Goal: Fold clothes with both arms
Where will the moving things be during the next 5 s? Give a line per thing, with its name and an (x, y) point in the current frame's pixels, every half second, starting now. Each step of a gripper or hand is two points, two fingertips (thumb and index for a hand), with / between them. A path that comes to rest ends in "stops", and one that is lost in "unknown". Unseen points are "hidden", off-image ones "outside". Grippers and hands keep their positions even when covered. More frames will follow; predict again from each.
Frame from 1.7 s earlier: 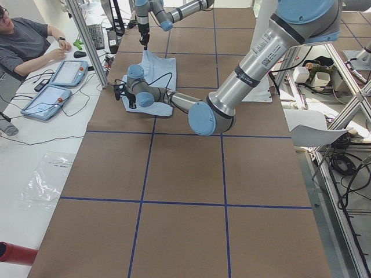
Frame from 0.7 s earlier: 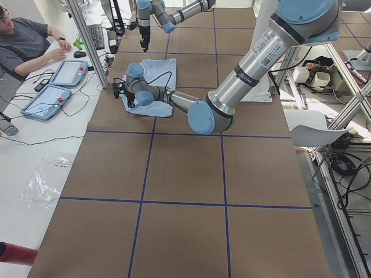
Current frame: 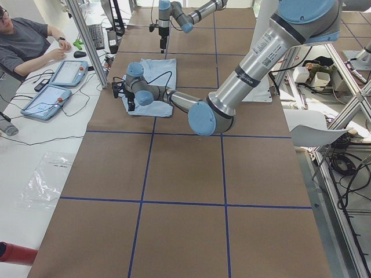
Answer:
light blue shirt: (151, 88) (151, 88) (151, 88) (151, 88) (164, 82) (179, 76) (193, 69) (198, 68) stops
robot's left gripper: (130, 110)/(128, 98) (130, 109)/(128, 97) (130, 111)/(128, 99) (131, 112)/(128, 100) (131, 111)/(128, 100) (131, 110)/(128, 98) (131, 107)/(129, 95) (137, 104)/(134, 92) (158, 95)/(155, 83) (182, 91)/(177, 80) (191, 96)/(187, 87)
robot's right gripper: (163, 54)/(166, 50) (175, 61)/(176, 56) (174, 62)/(175, 59) (174, 60)/(174, 60) (183, 53)/(183, 53) (207, 46)/(207, 46) (235, 50)/(235, 50) (239, 53)/(237, 51) (217, 47)/(214, 45) (201, 37)/(200, 36) (200, 36)/(199, 35)

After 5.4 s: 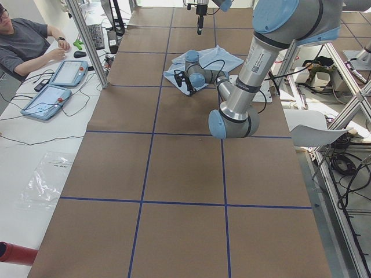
light blue shirt: (201, 69) (201, 69) (197, 71) (188, 76) (177, 81) (173, 81) stops
hand on the right: (63, 49)/(67, 50) (63, 49)/(67, 50) (63, 49)/(67, 50) (63, 49)/(67, 50) (63, 49)/(67, 50) (62, 49)/(66, 50) (62, 49)/(66, 50) (62, 49)/(66, 50) (62, 49)/(66, 50) (58, 47)/(62, 49) (54, 47)/(58, 49)
robot's left gripper: (191, 96)/(189, 90) (191, 90)/(191, 90) (180, 92)/(180, 92) (159, 93)/(159, 93) (140, 93)/(140, 93) (135, 92)/(135, 92) (134, 93)/(132, 88) (139, 97)/(137, 85) (149, 95)/(146, 83) (153, 96)/(151, 83) (154, 97)/(152, 84)
robot's right gripper: (199, 35)/(199, 34) (199, 35)/(198, 34) (199, 35)/(198, 34) (199, 35)/(198, 34) (199, 35)/(198, 34) (199, 36)/(198, 34) (197, 39)/(196, 37) (195, 50)/(194, 47) (196, 64)/(195, 59) (201, 75)/(198, 67) (204, 77)/(200, 69)

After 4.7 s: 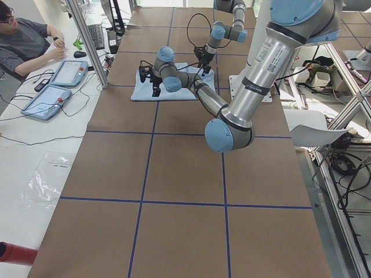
robot's right gripper: (202, 76)/(199, 68) (204, 77)/(200, 69) (205, 78)/(200, 70) (203, 77)/(199, 69) (202, 70)/(197, 61) (201, 60)/(197, 51) (194, 68)/(190, 60) (190, 73)/(186, 65) (190, 74)/(185, 65) (183, 67)/(179, 58) (179, 59)/(175, 51)

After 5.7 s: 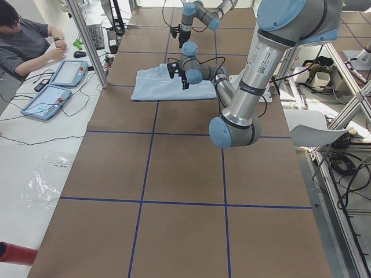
robot's left gripper: (183, 89)/(179, 77) (205, 94)/(200, 83) (214, 97)/(210, 87) (215, 99)/(211, 91) (215, 99)/(212, 92) (215, 98)/(213, 93) (214, 97)/(212, 93) (212, 95)/(212, 95) stops
robot's right gripper: (184, 56)/(181, 49) (188, 54)/(185, 47) (189, 54)/(187, 48) (189, 54)/(187, 47) (189, 54)/(187, 48) (189, 54)/(187, 47) (189, 54)/(187, 47) (190, 54)/(188, 48) (196, 61)/(197, 55) (203, 68)/(206, 62) (208, 72)/(213, 66)

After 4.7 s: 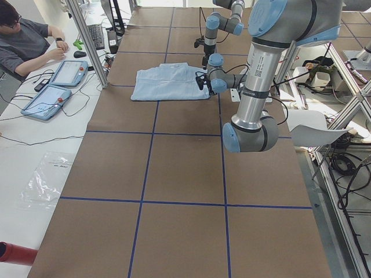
robot's right gripper: (205, 70)/(210, 64) (209, 74)/(214, 68) (210, 76)/(216, 70) (211, 78)/(217, 71) (211, 78)/(217, 71) (211, 78)/(217, 71) (212, 78)/(217, 72) (212, 79)/(217, 72) (211, 78)/(216, 73) (212, 78)/(214, 75) (210, 75)/(210, 75)

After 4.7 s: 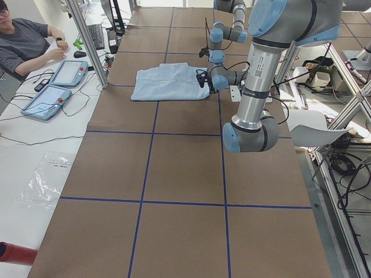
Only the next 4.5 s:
light blue shirt: (173, 83) (174, 82) (174, 81) (181, 82) (190, 83) (186, 84) (182, 84) (178, 85) stops
robot's left gripper: (211, 93)/(211, 93) (210, 92)/(210, 92) (213, 87)/(213, 86) (221, 76)/(221, 76) (227, 70)/(226, 70) (200, 75)/(200, 75) (171, 81)/(171, 81) (163, 87)/(163, 87) (161, 87)/(161, 87) (160, 91)/(158, 84)
robot's right gripper: (211, 77)/(213, 75) (209, 75)/(209, 74) (210, 70)/(211, 70) (218, 61)/(218, 61) (219, 56)/(220, 56) (198, 57)/(198, 57) (178, 62)/(178, 62) (167, 69)/(167, 69) (164, 69)/(164, 69) (162, 70)/(164, 67)

